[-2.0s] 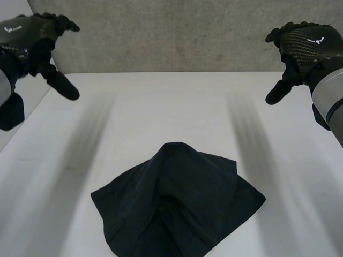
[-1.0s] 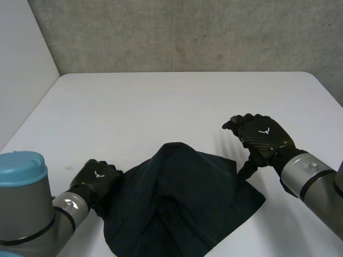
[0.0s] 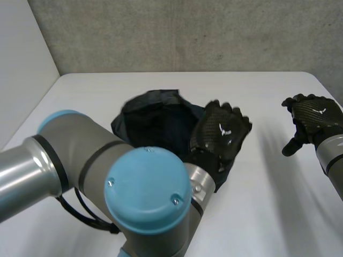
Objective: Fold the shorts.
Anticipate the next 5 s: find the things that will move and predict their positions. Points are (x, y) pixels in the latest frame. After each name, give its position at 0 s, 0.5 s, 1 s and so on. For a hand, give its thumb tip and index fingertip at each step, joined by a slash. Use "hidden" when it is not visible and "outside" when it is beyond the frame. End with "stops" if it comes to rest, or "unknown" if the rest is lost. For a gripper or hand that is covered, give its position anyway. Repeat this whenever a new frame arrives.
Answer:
dark green shorts: (169, 148) (181, 142) (192, 137) (221, 156) (227, 161) (218, 158) (198, 139) (183, 117) (178, 35) (166, 107) (163, 133)
left robot hand: (228, 163)/(249, 127) (195, 147)/(210, 117) (162, 131)/(171, 106) (183, 138)/(193, 94) (148, 166)/(156, 127) (148, 166)/(154, 135) (144, 127)/(151, 114) (126, 81)/(134, 64) outside (141, 165)/(147, 151) (137, 152)/(144, 137)
right robot hand: (285, 153)/(283, 104) (273, 131)/(268, 95) (262, 109)/(254, 86) (288, 108)/(280, 64) (247, 179)/(235, 136) (248, 153)/(239, 130) (263, 86)/(250, 58) (251, 71)/(238, 52) outside (225, 169)/(214, 146) (219, 169)/(209, 147)

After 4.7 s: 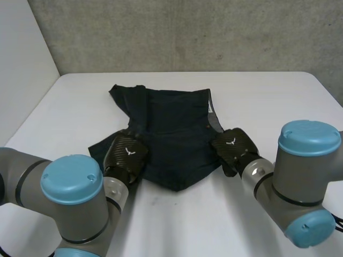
dark green shorts: (161, 137) (164, 131) (166, 126) (174, 106) (190, 64) (206, 21) (181, 111) (184, 121) (185, 160) (181, 185) (180, 183)
left robot hand: (141, 165)/(147, 151) (135, 144)/(142, 127) (129, 122)/(137, 103) (126, 110)/(135, 88) outside outside (123, 120)/(130, 95) (110, 131)/(118, 108) (105, 193)/(109, 175) (136, 142)/(151, 118) (170, 126)/(177, 110)
right robot hand: (225, 169)/(214, 146) (214, 169)/(206, 147) (204, 169)/(198, 148) (197, 169)/(193, 148) outside outside (224, 132)/(216, 112) (242, 154)/(238, 131) (256, 199)/(242, 178) (262, 220)/(246, 199) (260, 214)/(243, 193)

